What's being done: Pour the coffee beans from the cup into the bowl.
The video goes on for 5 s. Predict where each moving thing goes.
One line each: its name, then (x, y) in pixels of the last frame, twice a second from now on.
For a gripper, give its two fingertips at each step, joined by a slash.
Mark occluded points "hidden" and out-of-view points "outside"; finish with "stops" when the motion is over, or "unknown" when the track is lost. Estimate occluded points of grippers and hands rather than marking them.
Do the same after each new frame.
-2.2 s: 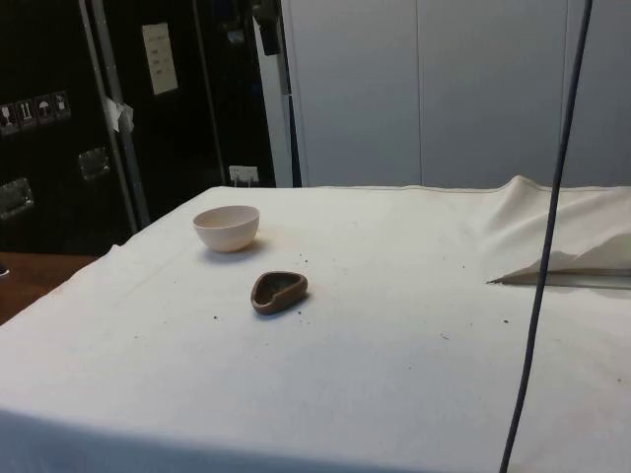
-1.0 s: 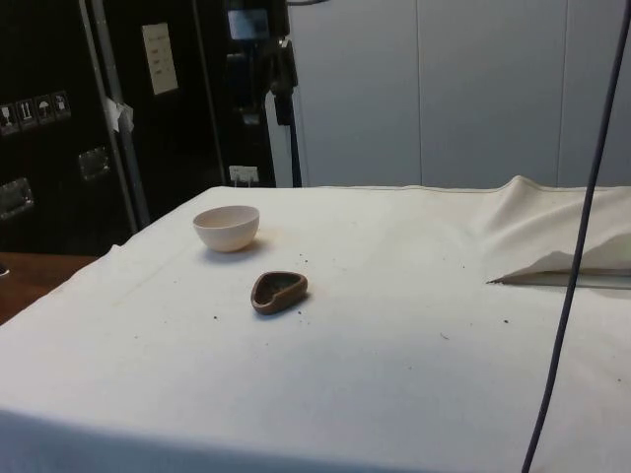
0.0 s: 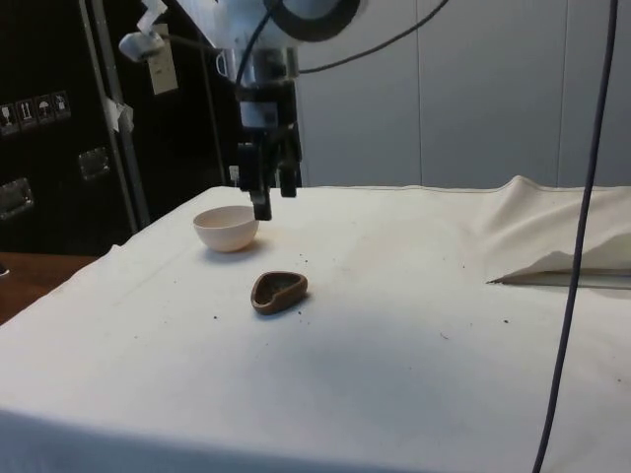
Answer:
brown heart-shaped cup: (279, 293) (279, 293) (279, 293) (279, 293) (279, 293) (279, 293) (279, 293) (279, 293) (281, 291) (283, 288) (278, 270)
black two-finger gripper: (263, 218)/(289, 195) (270, 241)/(293, 218) (270, 248)/(291, 226) (272, 257)/(294, 234) (276, 268)/(298, 242) (279, 279)/(303, 251) (276, 284)/(301, 257) (278, 287)/(301, 261) (283, 284)/(297, 267) (288, 281)/(292, 273) (284, 263)/(288, 256)

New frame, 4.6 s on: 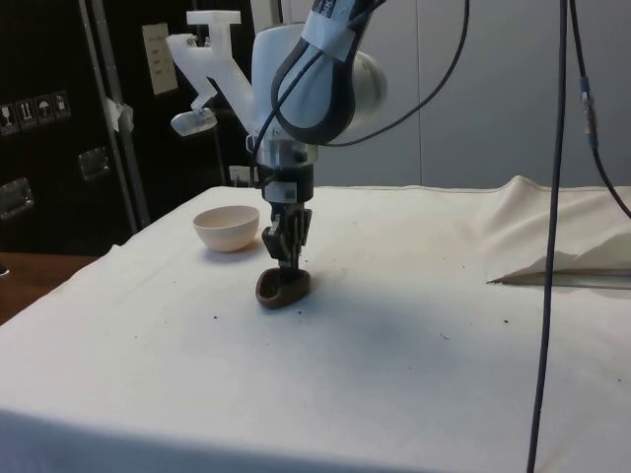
brown heart-shaped cup: (283, 288) (277, 265) (260, 237) (244, 218) (228, 198) (219, 183) (223, 175) (226, 168) stops
black two-finger gripper: (288, 281)/(292, 273) (283, 259)/(287, 251) (266, 232)/(271, 225) (250, 212)/(255, 206) (234, 192)/(239, 187) (225, 177)/(231, 172) (228, 169)/(233, 165) (230, 162)/(236, 158) stops

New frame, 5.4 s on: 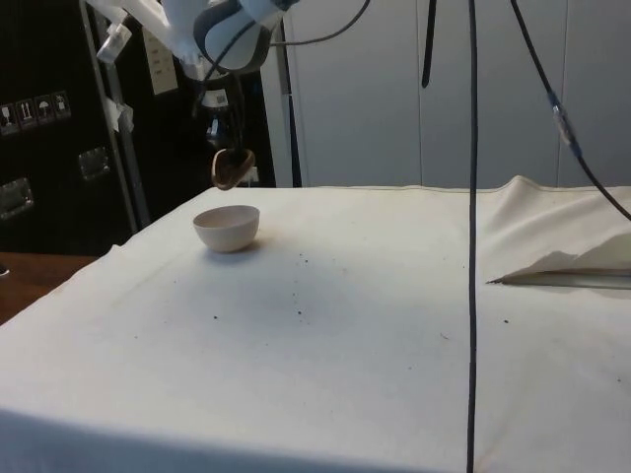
brown heart-shaped cup: (233, 169) (232, 167) (231, 167) (229, 169) (229, 163) (227, 157) (225, 152) (221, 147) (218, 145) (217, 147) hidden
black two-finger gripper: (235, 162)/(241, 158) (234, 161)/(239, 156) (232, 160)/(238, 155) (229, 160)/(235, 155) (228, 154)/(234, 149) (226, 146)/(232, 141) (224, 141)/(230, 136) (220, 135)/(226, 130) stops

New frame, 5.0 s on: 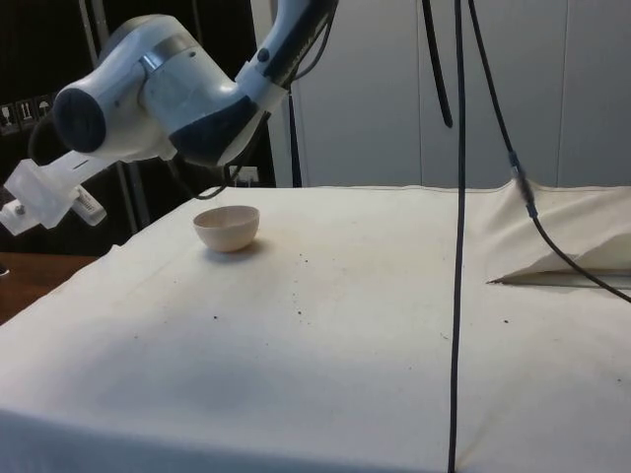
black two-finger gripper: (218, 134)/(224, 129) (219, 134)/(224, 129) (220, 134)/(225, 129) (220, 135)/(225, 130) (221, 136)/(225, 131) (222, 136)/(226, 131) (222, 136)/(226, 131) (223, 135)/(227, 130) (226, 133)/(230, 128) (234, 129)/(239, 124) (242, 127)/(247, 122)

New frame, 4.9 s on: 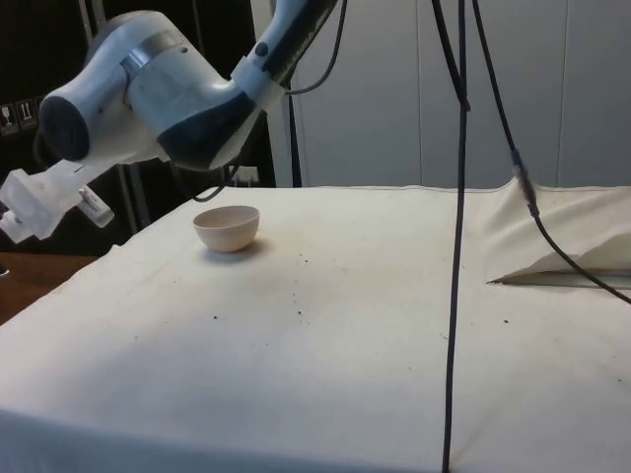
brown heart-shaped cup: (243, 139) (247, 142) (252, 146) (256, 149) (259, 159) (263, 171) (271, 181) (283, 192) (294, 200) (306, 208) (312, 214)
black two-finger gripper: (241, 126)/(246, 121) (245, 129)/(251, 124) (250, 133)/(256, 127) (255, 136)/(261, 130) (259, 146)/(265, 140) (263, 158)/(269, 152) (272, 169)/(278, 163) (284, 179)/(290, 173) (296, 188)/(302, 182) (308, 197)/(314, 191) (314, 204)/(321, 198)

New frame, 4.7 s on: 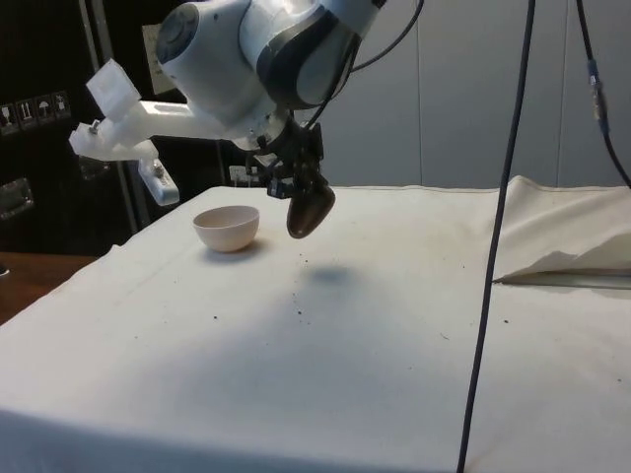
brown heart-shaped cup: (311, 211) (312, 217) (314, 223) (315, 229) (313, 237) (314, 244) (315, 250) (316, 253) stops
black two-finger gripper: (313, 200)/(319, 194) (315, 206)/(322, 200) (318, 213)/(325, 207) (320, 219)/(327, 213) (319, 227)/(326, 221) (321, 235)/(328, 229) (325, 242)/(332, 236) (327, 246)/(334, 240) (328, 248)/(335, 242) (325, 248)/(336, 240) (315, 246)/(340, 230)

